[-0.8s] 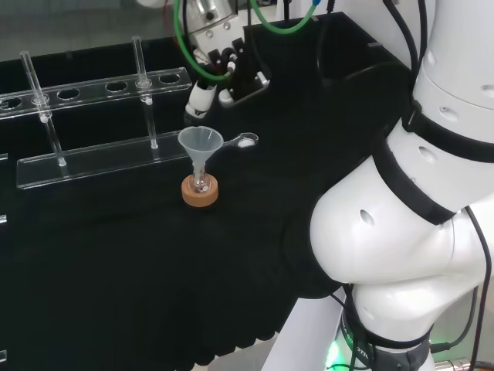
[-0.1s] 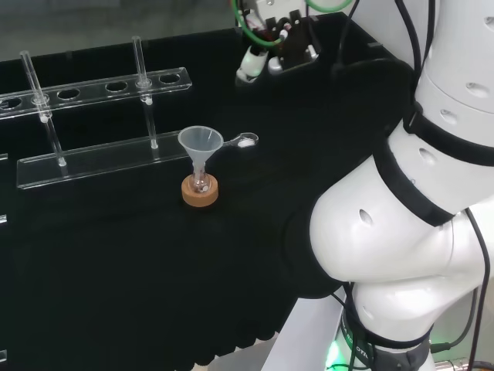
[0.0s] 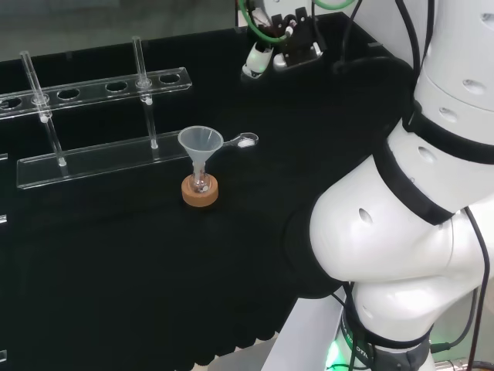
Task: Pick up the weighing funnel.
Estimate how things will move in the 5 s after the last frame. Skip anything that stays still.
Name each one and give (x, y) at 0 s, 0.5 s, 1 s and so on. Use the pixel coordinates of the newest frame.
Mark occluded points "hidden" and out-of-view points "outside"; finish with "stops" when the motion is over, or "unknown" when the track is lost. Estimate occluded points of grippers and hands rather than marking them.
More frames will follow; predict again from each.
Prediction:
robot's hand: (259, 61) (269, 66) (266, 87) (258, 111) (254, 126) (253, 135) (247, 138) (247, 139) (250, 139) stops

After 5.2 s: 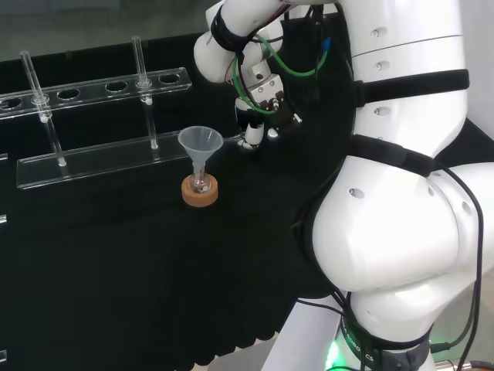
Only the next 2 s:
glass weighing funnel with white powder: (240, 140) (240, 140) (240, 131) (243, 116) (245, 105)
robot's hand: (252, 141) (255, 142) (255, 131) (259, 118) (263, 105)

